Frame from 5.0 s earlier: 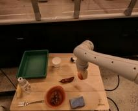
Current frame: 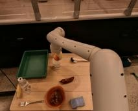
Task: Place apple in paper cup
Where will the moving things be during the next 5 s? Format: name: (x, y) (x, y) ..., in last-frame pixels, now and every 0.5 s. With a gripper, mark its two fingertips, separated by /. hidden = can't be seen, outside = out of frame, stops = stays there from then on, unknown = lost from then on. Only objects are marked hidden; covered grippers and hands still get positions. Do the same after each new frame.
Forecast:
red-yellow apple: (57, 57) (57, 58) (57, 58) (57, 59) (56, 59) (56, 59) (56, 60) (56, 60) (56, 61) stops
robot's right gripper: (54, 57)/(53, 57) (54, 57)/(51, 56) (54, 58)/(50, 56) (56, 59)/(48, 55) (55, 59)/(48, 55) (54, 59)/(49, 56) (55, 59)/(48, 55) (55, 60)/(47, 55) stops

